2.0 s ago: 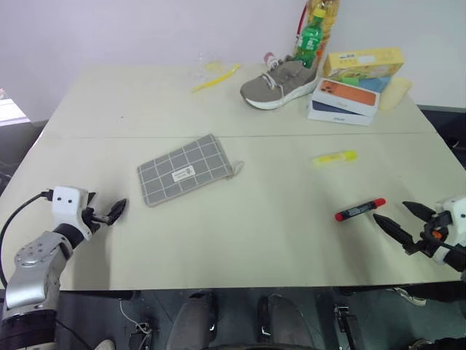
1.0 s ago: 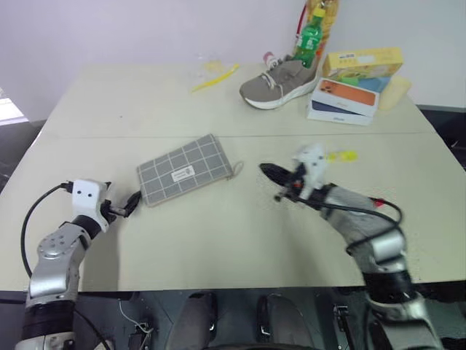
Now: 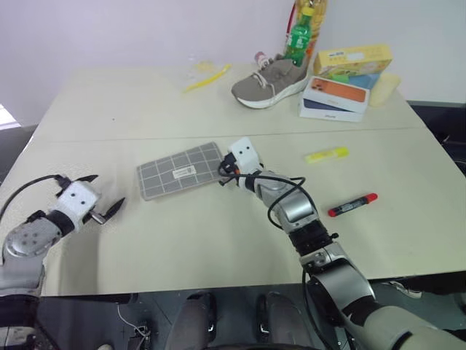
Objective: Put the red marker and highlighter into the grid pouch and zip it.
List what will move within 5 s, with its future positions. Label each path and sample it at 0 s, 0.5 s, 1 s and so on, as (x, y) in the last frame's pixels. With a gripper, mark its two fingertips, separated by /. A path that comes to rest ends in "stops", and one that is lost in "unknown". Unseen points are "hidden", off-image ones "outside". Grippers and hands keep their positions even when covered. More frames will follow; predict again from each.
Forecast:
gray grid zipper pouch: (183, 171) (181, 169) (185, 164) (207, 151) (217, 152) (228, 151) (257, 147) (262, 145) (242, 146) (244, 149) (247, 148)
red and black marker: (355, 206) (355, 206) (355, 206) (355, 206) (355, 206) (355, 206) (355, 206) (355, 206) (355, 206) (353, 204) (349, 198)
left gripper: (98, 176)/(125, 197) (148, 169)/(156, 197) (170, 176)/(170, 181) (184, 168)/(189, 172) (195, 171)/(200, 175) (208, 173)/(211, 177) (235, 165)/(238, 169) (242, 161)/(246, 165) (226, 160)/(229, 164) (227, 164)/(230, 169) (230, 165)/(233, 169)
right gripper: (221, 160)/(224, 157) (219, 161)/(222, 157) (228, 161)/(234, 154) (258, 158)/(280, 142) (247, 152)/(269, 142) (253, 158)/(256, 156) (240, 172)/(243, 169) (245, 178)/(253, 170) (294, 175)/(319, 154) (337, 175)/(363, 159) (348, 173)/(373, 161)

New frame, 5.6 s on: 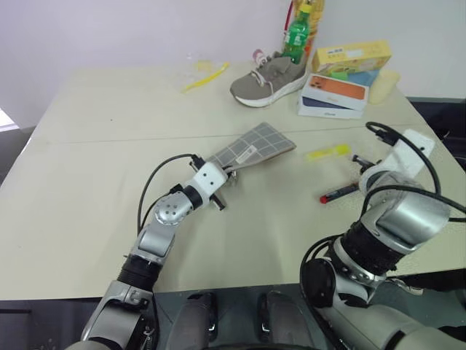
gray grid zipper pouch: (250, 148) (252, 147) (252, 147) (252, 147) (249, 144) (234, 142) (239, 148) (245, 157) (248, 163) (243, 152) (232, 146)
red and black marker: (344, 191) (349, 198) (354, 205) (347, 196) (325, 174) (290, 161) (293, 159) (281, 166) (267, 174) hidden hidden
left gripper: (233, 166)/(236, 170) (234, 165)/(237, 169) (234, 165)/(237, 169) (234, 164)/(237, 169) (230, 161)/(233, 165) (210, 155)/(213, 160) (213, 163)/(216, 168) (221, 168)/(223, 174) (227, 171)/(228, 178) (219, 163)/(222, 169) (212, 157)/(215, 163)
right gripper: (361, 172)/(386, 164) (362, 187)/(386, 176) (359, 199)/(370, 195) (353, 191)/(357, 189) (324, 168)/(329, 165) (281, 161)/(282, 154) (282, 157)/(283, 152) (267, 167)/(268, 160) (250, 172)/(253, 162) (241, 152)/(260, 120) (292, 142)/(317, 122)

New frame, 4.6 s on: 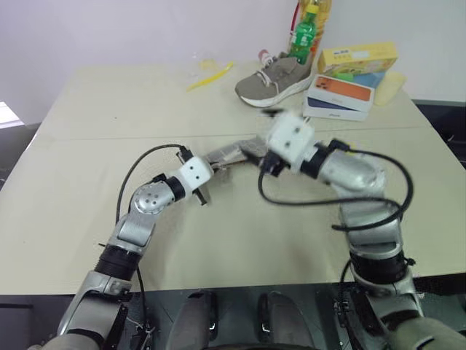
gray grid zipper pouch: (242, 150) (231, 146) (231, 146) (231, 146) (234, 146) (240, 147) (242, 149) (244, 151) (248, 159) (250, 164) (251, 151)
yellow highlighter: (328, 155) (328, 155) (328, 155) (330, 154) (294, 147) (275, 158) (273, 163) (272, 165) (268, 169) (259, 174) hidden
left gripper: (218, 162)/(221, 167) (212, 157)/(215, 163) (212, 158)/(215, 163) (213, 158)/(216, 163) (210, 156)/(214, 162) (213, 156)/(216, 162) (216, 158)/(218, 163) (218, 160)/(220, 165) (223, 165)/(225, 171) (228, 167)/(231, 173) (229, 157)/(233, 162)
right gripper: (240, 148)/(261, 112) (306, 148)/(328, 131) (325, 156)/(332, 147) (327, 153)/(334, 148) (293, 152)/(299, 143) (275, 165)/(281, 153) (273, 169)/(278, 157) (273, 171)/(278, 159) (267, 174)/(269, 162) (252, 175)/(256, 154) (239, 172)/(255, 138)

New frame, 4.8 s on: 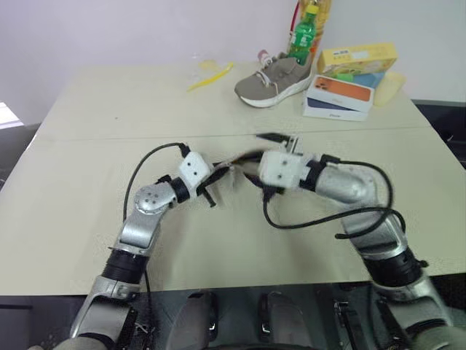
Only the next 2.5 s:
gray grid zipper pouch: (248, 159) (257, 139) (263, 130) (265, 131) (254, 145) (258, 153)
left gripper: (226, 162)/(230, 167) (233, 150)/(237, 154) (239, 144)/(243, 148) (240, 146)/(244, 149) (226, 149)/(231, 153) (208, 170)/(220, 185)
right gripper: (243, 173)/(256, 136) (233, 170)/(255, 141) (234, 166)/(255, 147) (248, 161)/(251, 158) (316, 123)/(319, 121) (312, 188)/(326, 167)

